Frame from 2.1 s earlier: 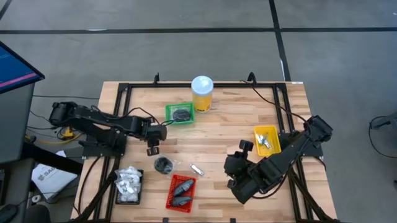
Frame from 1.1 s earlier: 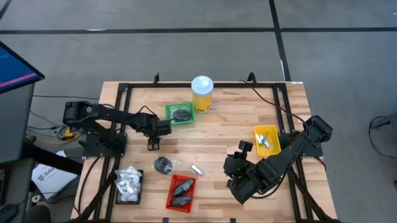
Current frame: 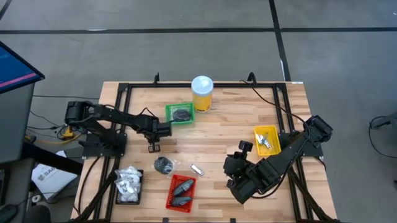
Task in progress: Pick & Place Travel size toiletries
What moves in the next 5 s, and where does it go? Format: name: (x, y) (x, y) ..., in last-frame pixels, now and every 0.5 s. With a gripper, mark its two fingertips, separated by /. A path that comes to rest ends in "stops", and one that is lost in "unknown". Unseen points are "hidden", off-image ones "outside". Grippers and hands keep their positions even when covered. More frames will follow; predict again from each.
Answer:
small silver nail clipper: hidden hidden (176, 144) (186, 146) (194, 151) (195, 155) (194, 159) (193, 160) (192, 161) (193, 162) (197, 165)
robot's left gripper: (156, 137)/(156, 138) (161, 138)/(162, 139) (174, 143)/(174, 144) (186, 146)/(186, 147) (196, 152)/(195, 153) (196, 159)/(195, 160) stops
robot's right gripper: (226, 159)/(227, 155) (225, 159)/(226, 155) (220, 153)/(222, 149) (215, 151)/(217, 147) (205, 157)/(206, 153) (198, 164)/(199, 159) (194, 162)/(195, 158) (192, 161)/(193, 157) (190, 162)/(191, 159) (191, 163)/(191, 162) (194, 165)/(194, 163)

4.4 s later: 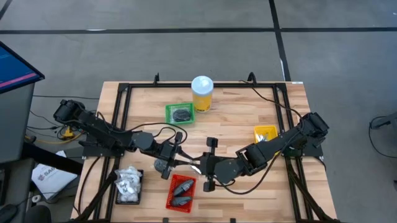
small silver nail clipper: (192, 162) (196, 164) (199, 166) hidden hidden hidden hidden (263, 139) stops
robot's right gripper: (190, 163)/(191, 161) (192, 164)/(192, 163) (203, 161)/(203, 160) (221, 157)/(221, 155) (240, 152)/(241, 151) (259, 141)/(260, 140) (265, 137)/(266, 137) (265, 138)/(267, 136) stops

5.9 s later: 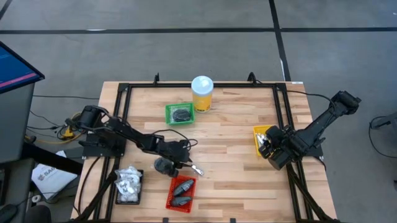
large silver nail clipper: (197, 170) (197, 170) (197, 170) (198, 169) (198, 167) (200, 161) (206, 155) (210, 149) (210, 143) (217, 139) (225, 138)
robot's left gripper: (192, 163)/(190, 167) (192, 164)/(191, 168) (192, 165)/(191, 169) (192, 164)/(191, 166) (192, 164)/(191, 165) (195, 159)/(195, 160) (199, 153)/(199, 154) (205, 148)/(205, 149) (206, 143)/(206, 144) (209, 140)/(209, 141) (222, 139)/(222, 140)
robot's right gripper: (263, 140)/(268, 135) (263, 140)/(268, 136) (263, 140)/(268, 136) (263, 140)/(267, 136) (263, 140)/(267, 136) (261, 141)/(266, 137) (249, 147)/(251, 143) (235, 153)/(236, 147) (230, 146)/(231, 140) (229, 145)/(230, 139) (225, 147)/(226, 141)

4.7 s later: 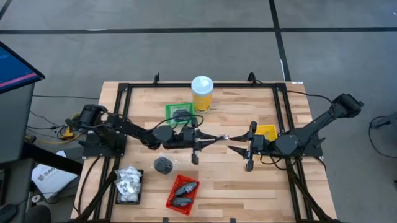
large silver nail clipper: (222, 138) (228, 138) (227, 138) (227, 138) (230, 137) (243, 134) (256, 137) (260, 139) stops
robot's left gripper: (216, 138)/(216, 139) (222, 139)/(222, 141) (222, 141)/(222, 142) (222, 141)/(222, 142) (221, 139)/(221, 145) (204, 145)/(204, 150) (194, 151)/(194, 155) (191, 156)/(191, 160) (190, 158)/(190, 162) (181, 158)/(181, 162) (167, 155)/(168, 158)
robot's right gripper: (228, 146)/(229, 139) (226, 147)/(227, 140) (225, 140)/(226, 134) (224, 139)/(225, 137) (227, 137)/(227, 135) (241, 133)/(242, 131) (255, 136)/(256, 134) (263, 139)/(265, 138) (263, 140)/(266, 137) stops

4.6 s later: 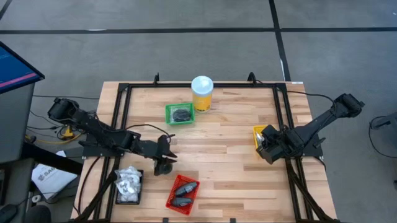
black item in clear plastic bag: (164, 165) (164, 165) (164, 165) (164, 166) (164, 166) (164, 167) (164, 167) (162, 167) (165, 161) (170, 147) (174, 134)
robot's left gripper: (177, 157)/(177, 161) (166, 155)/(166, 158) (161, 152)/(163, 159) (160, 152)/(162, 159) (161, 153)/(164, 160) (162, 155)/(164, 162) (162, 157)/(163, 160) (162, 161)/(162, 161) (166, 153)/(166, 153) (168, 138)/(168, 138) (168, 122)/(168, 122)

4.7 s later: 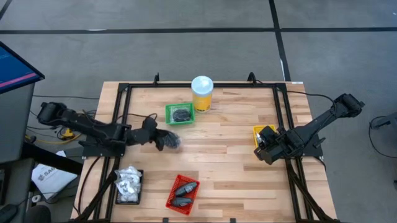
black item in clear plastic bag: (172, 141) (175, 129) (179, 117) (181, 112) stops
robot's left gripper: (168, 132)/(168, 132) (167, 117)/(167, 117) (171, 106)/(171, 106) (176, 103)/(176, 103) (175, 103)/(176, 103) (174, 102)/(177, 103) (178, 108)/(181, 109) (181, 114)/(183, 118) (176, 121)/(177, 125) (166, 123)/(166, 127) (162, 126)/(162, 130)
robot's right gripper: (259, 143)/(263, 140) (259, 143)/(263, 140) (259, 143)/(263, 140) (258, 144)/(262, 140) (257, 144)/(261, 141) (257, 144)/(261, 140) (256, 144)/(260, 140) (248, 139)/(250, 134) (238, 137)/(239, 133) (245, 125)/(246, 122) (255, 124)/(256, 122)

